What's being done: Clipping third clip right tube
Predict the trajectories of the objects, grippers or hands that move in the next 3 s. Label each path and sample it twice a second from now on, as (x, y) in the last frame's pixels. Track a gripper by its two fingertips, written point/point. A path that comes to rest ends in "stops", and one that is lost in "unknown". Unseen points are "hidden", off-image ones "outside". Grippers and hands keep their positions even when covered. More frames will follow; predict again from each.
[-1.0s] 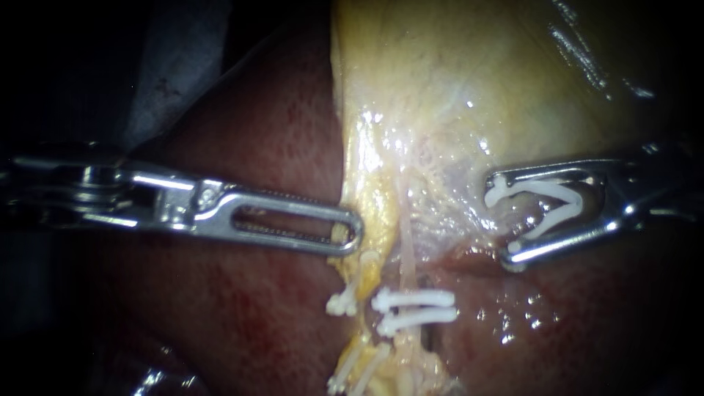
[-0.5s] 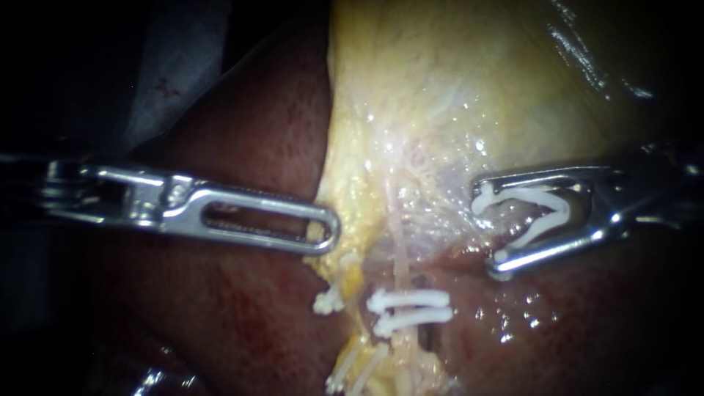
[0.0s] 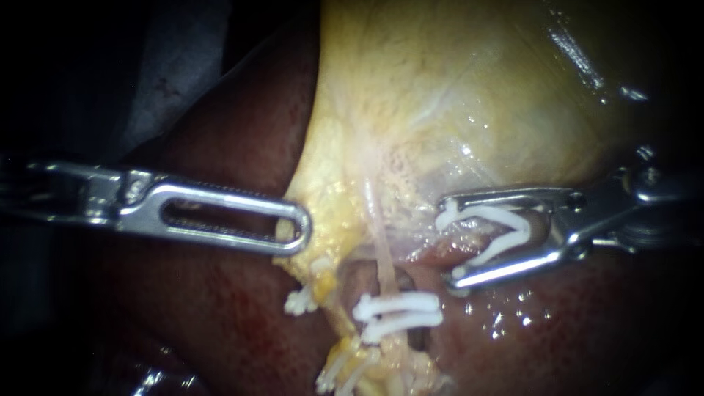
white surgical clip: (484, 238) (447, 255) (421, 266) (415, 260) (392, 258) (377, 253) (389, 228)
right gripper: (441, 204)/(451, 286) (404, 229)/(415, 303) (380, 236)/(391, 311) (372, 230)/(382, 299) (349, 228)/(359, 297) (337, 234)/(344, 291) (348, 228)/(345, 244)

